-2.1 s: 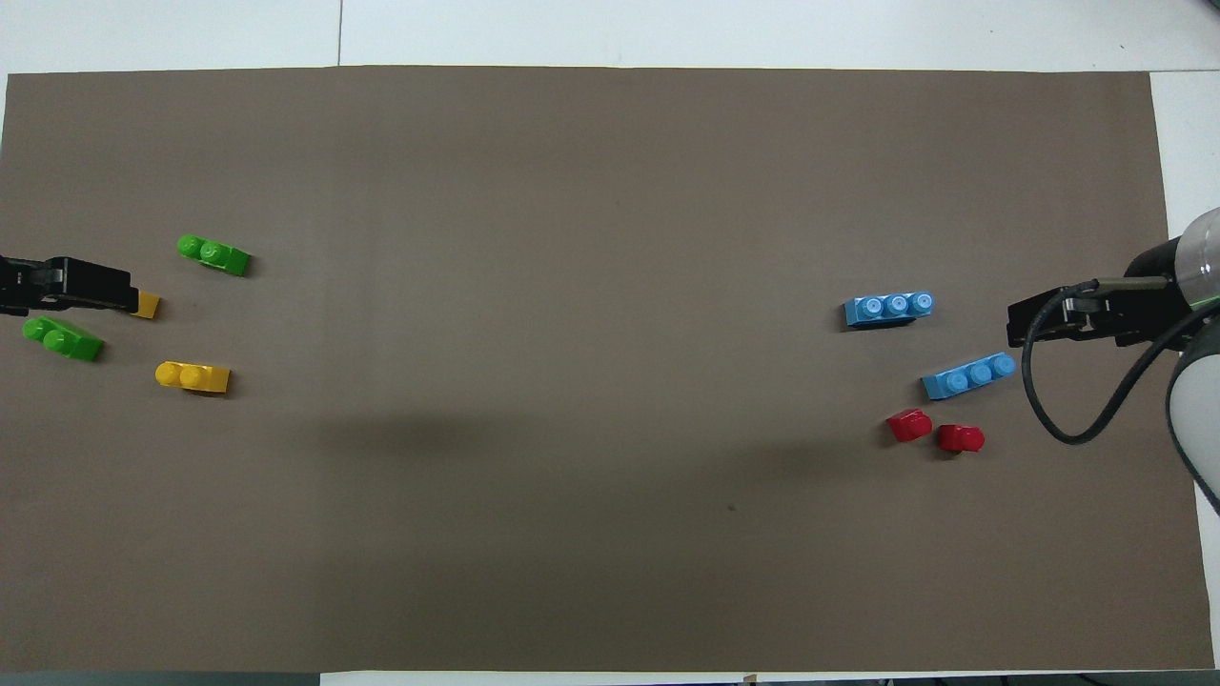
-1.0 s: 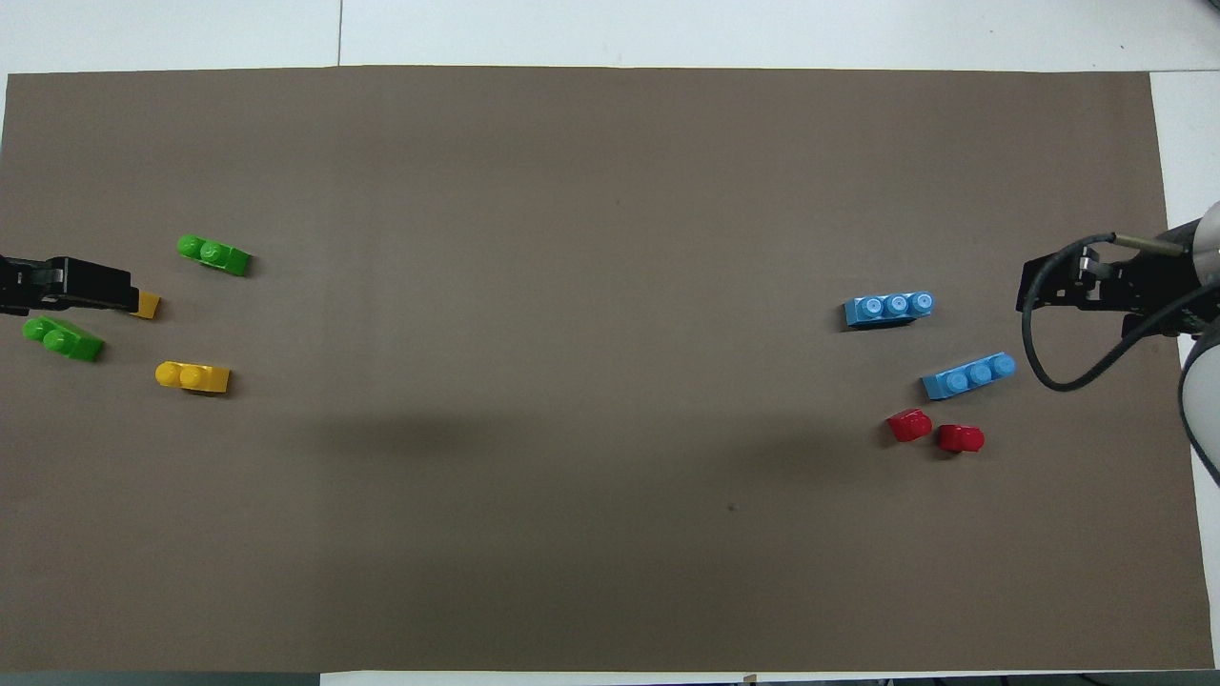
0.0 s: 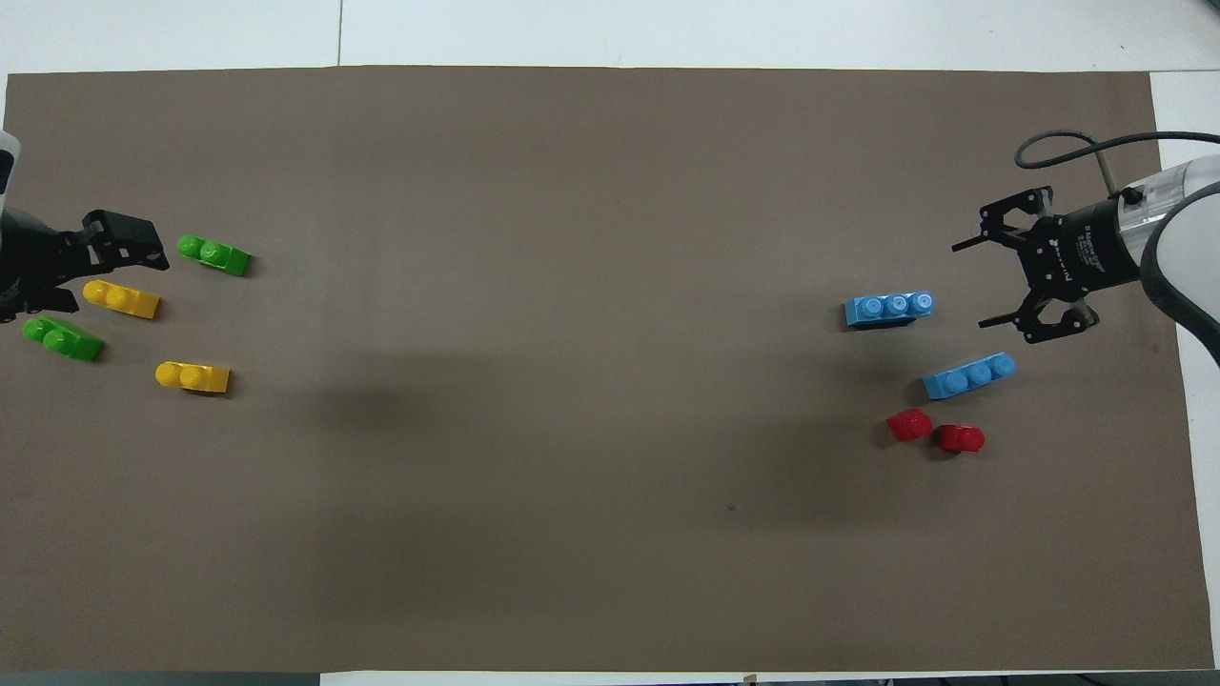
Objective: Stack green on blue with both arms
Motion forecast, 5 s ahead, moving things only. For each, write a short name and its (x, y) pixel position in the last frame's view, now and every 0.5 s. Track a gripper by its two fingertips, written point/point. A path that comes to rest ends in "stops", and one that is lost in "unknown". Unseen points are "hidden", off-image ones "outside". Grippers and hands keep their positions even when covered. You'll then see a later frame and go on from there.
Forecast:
green brick: (213, 253) (213, 253) (213, 253) (213, 253) (213, 253) (213, 253) (212, 257) (223, 256) (269, 249) (365, 273) (469, 312)
blue brick: (888, 309) (888, 309) (888, 309) (888, 309) (878, 284) (814, 248) (670, 277) (555, 337) (547, 349) (556, 351) (563, 353)
robot's left gripper: (155, 257)/(70, 298) (175, 228)/(122, 290) (177, 216)/(150, 284) (189, 198)/(173, 265) (175, 201)/(162, 268) (195, 219)/(181, 283) (205, 240)/(195, 282) (206, 242)/(200, 265) (257, 235)/(252, 262) (399, 281)/(399, 308) (497, 322)/(501, 348)
robot's right gripper: (980, 319)/(955, 250) (959, 325)/(943, 260) (936, 327)/(921, 266) (916, 330)/(904, 274) (895, 308)/(889, 284) (811, 249)/(806, 221) (613, 299)/(610, 271) (577, 357)/(573, 332) (561, 362)/(560, 337) (572, 363)/(571, 339) (578, 365)/(578, 341)

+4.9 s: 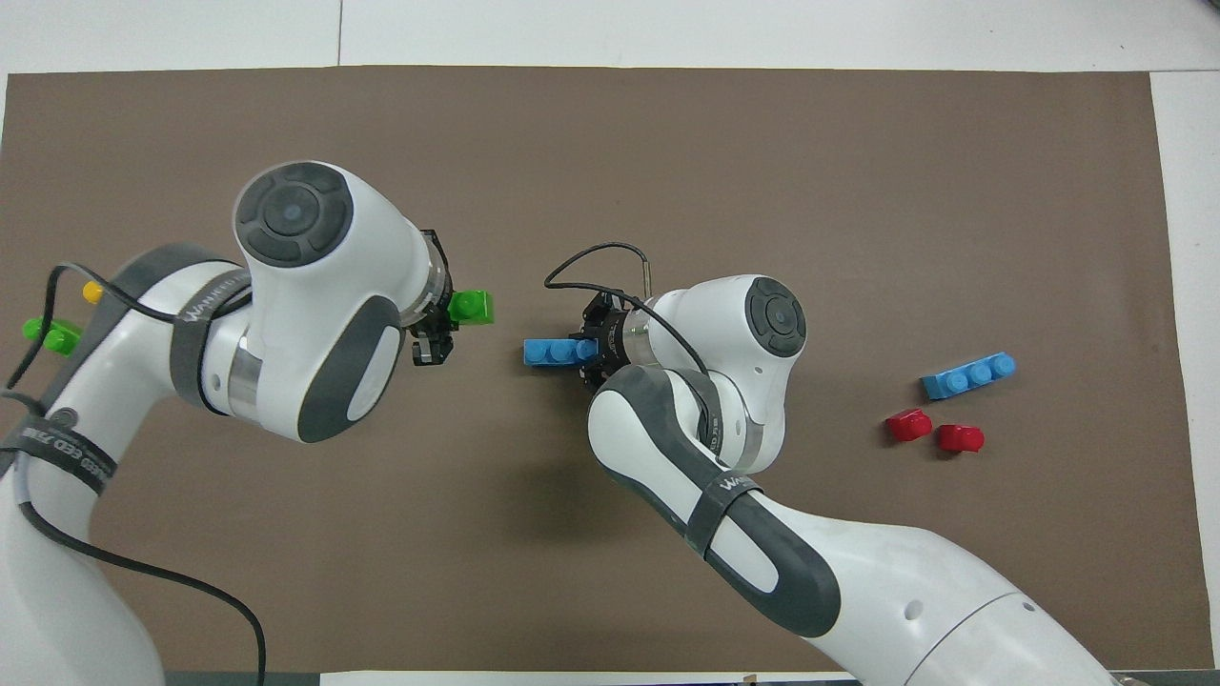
green brick: (456, 305) (520, 338) (548, 353) stops
robot's left gripper: (489, 316)/(492, 343) (519, 335)/(523, 361) (533, 339)/(538, 363) (533, 338)/(536, 363) (533, 338)/(536, 363) (526, 322)/(531, 385) (436, 262)/(435, 335) (297, 206)/(273, 280) (251, 200)/(188, 257) (168, 250)/(72, 273) (154, 329)/(47, 339)
robot's right gripper: (578, 365)/(578, 341) (578, 365)/(578, 341) (578, 365)/(578, 341) (578, 365)/(578, 341) (578, 365)/(578, 341) (583, 380)/(583, 324) (645, 346)/(648, 280) (796, 304)/(764, 236) (969, 286)/(885, 262) (1132, 286)/(1032, 286) (1154, 312)/(1051, 312)

